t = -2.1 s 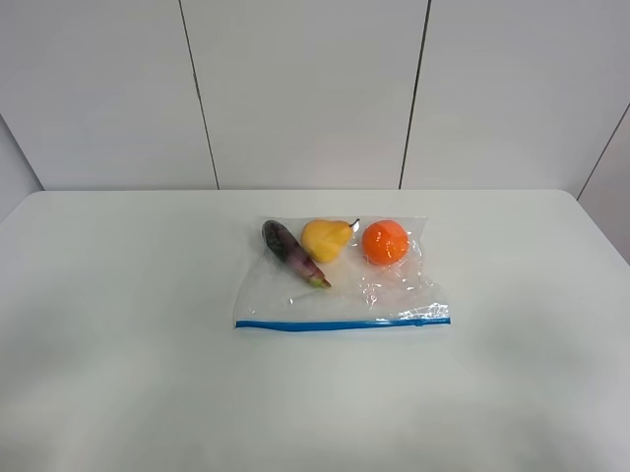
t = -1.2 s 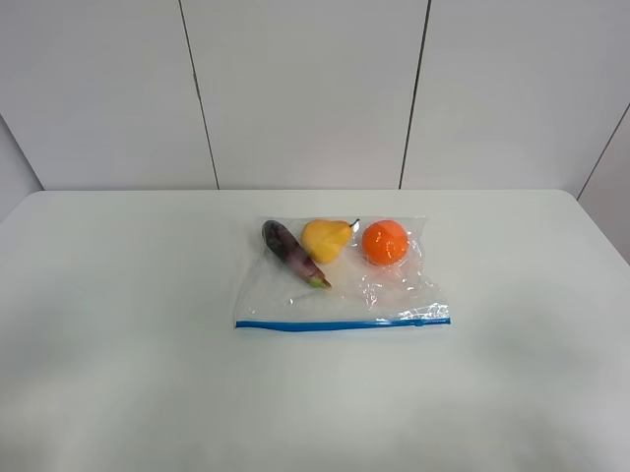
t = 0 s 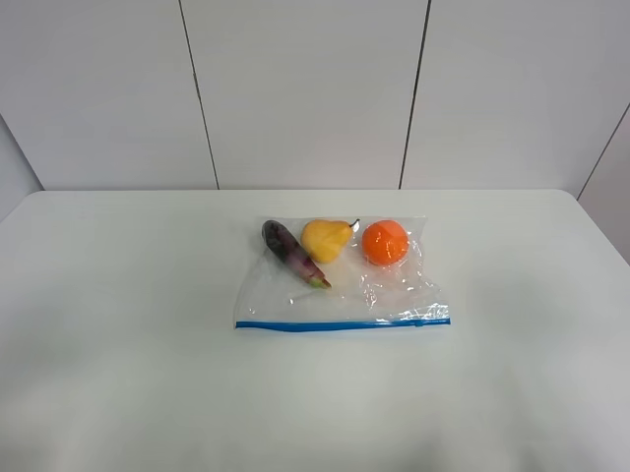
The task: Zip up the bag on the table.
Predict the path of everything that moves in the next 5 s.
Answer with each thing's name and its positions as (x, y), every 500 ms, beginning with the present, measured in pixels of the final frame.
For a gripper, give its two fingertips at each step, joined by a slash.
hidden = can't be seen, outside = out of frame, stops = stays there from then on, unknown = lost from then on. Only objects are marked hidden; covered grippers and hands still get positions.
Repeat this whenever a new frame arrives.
right gripper: outside outside (621, 203)/(625, 216) (544, 199)/(551, 213) (515, 226)/(533, 247) (488, 255)/(517, 284) (470, 278)/(502, 310) (459, 292)/(483, 322) (440, 296)/(461, 323) (424, 298)/(446, 321) (417, 302)/(439, 323)

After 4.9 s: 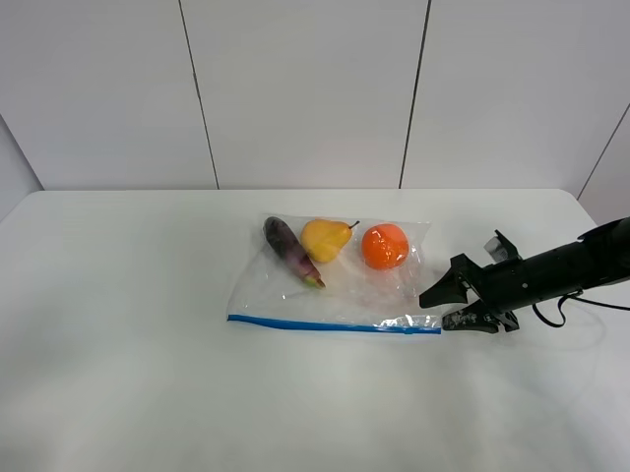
clear zip bag of produce: (337, 276) (335, 277) (335, 274) (334, 265) (334, 255) (331, 246) (328, 238) (330, 237) (332, 239) stops
right gripper: (419, 302)/(442, 323) (410, 306)/(427, 321) (411, 308)/(419, 314) (410, 294)/(416, 300) (410, 281)/(413, 287) (406, 264)/(408, 269) (405, 247)/(407, 252) (407, 243)/(409, 248) (408, 245)/(410, 250) stops

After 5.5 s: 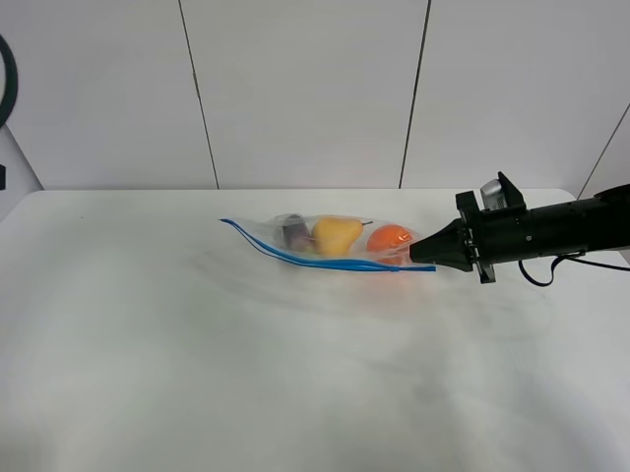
left gripper: outside (167, 209)/(142, 182) (256, 240)/(246, 212) (351, 274)/(353, 246) (386, 292)/(372, 261) (395, 301)/(378, 268) (395, 298)/(378, 266) (394, 292)/(376, 264) (393, 287)/(375, 262) (389, 284)/(375, 260) (387, 278)/(378, 260)
right gripper: (409, 251)/(411, 256) (410, 252)/(412, 257) (411, 253)/(412, 258) (411, 253)/(413, 258) (411, 255)/(413, 260) (405, 258)/(407, 263) (402, 257)/(404, 262) (400, 254)/(402, 259) (398, 252)/(400, 257) (397, 245)/(399, 250) (398, 246)/(400, 251)

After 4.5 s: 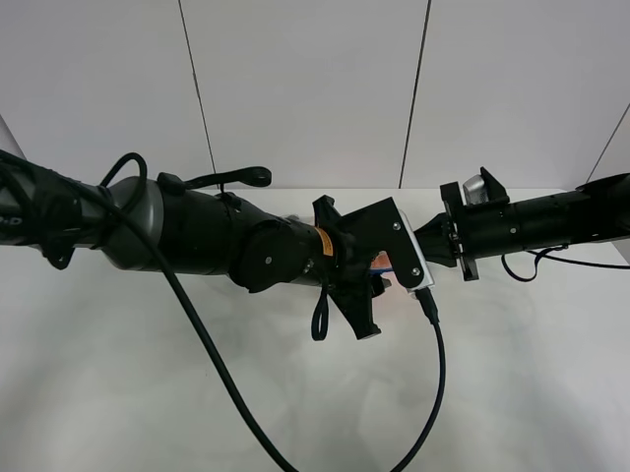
left gripper: (389, 284)/(375, 260) (387, 278)/(378, 260) (382, 270)/(379, 261) (376, 267)/(373, 261) (352, 261)/(349, 256) (314, 248)/(311, 243) (275, 236)/(272, 230) (246, 229)/(243, 224) (236, 228)/(233, 222) (226, 226)/(223, 220) (213, 227)/(210, 221)
right gripper: (397, 245)/(399, 250) (398, 246)/(400, 251) (397, 250)/(399, 255) (396, 251)/(398, 256) (395, 252)/(397, 257) (395, 253)/(397, 258) (395, 254)/(397, 259) stops

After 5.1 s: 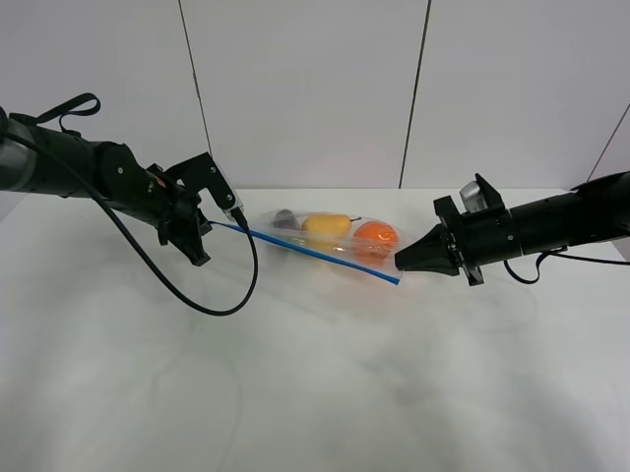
clear zip bag of produce: (319, 242) (319, 242) (322, 246) (324, 249) (325, 250) stops
left gripper: (211, 227)/(208, 221) (210, 228)/(205, 217) (182, 228)/(173, 219) (140, 232)/(135, 219) (100, 250)/(105, 226) (83, 250)/(87, 218) (54, 211)/(51, 176) (52, 144)/(40, 129) outside outside outside
right gripper: (395, 259)/(397, 264) (395, 259)/(397, 264) (400, 265)/(402, 271) (403, 269)/(406, 275) (404, 270)/(407, 276) (405, 271)/(408, 277) stops

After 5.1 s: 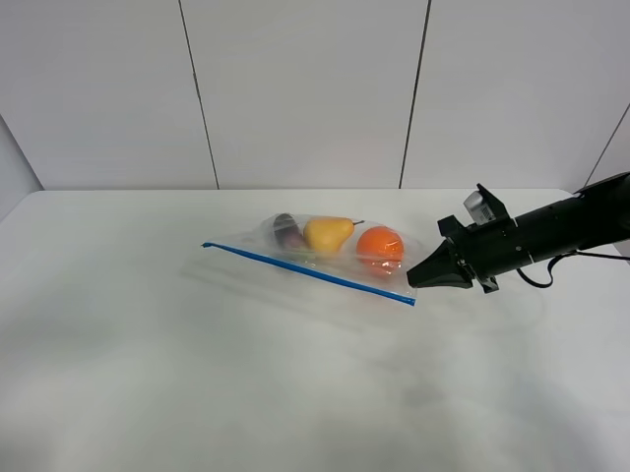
clear zip bag of produce: (327, 254) (327, 256) (327, 256) (327, 256) (327, 256) (327, 256) (328, 254) (329, 244) (324, 267) (321, 284) (321, 284)
right gripper: (407, 275)/(409, 281) (408, 277)/(411, 283) (408, 277)/(411, 283) (408, 277)/(411, 283) (408, 277)/(411, 283) (408, 277)/(411, 283) (408, 276)/(411, 282) (400, 251)/(415, 267) (403, 245)/(434, 266) (450, 261)/(503, 274) (493, 276)/(560, 280)

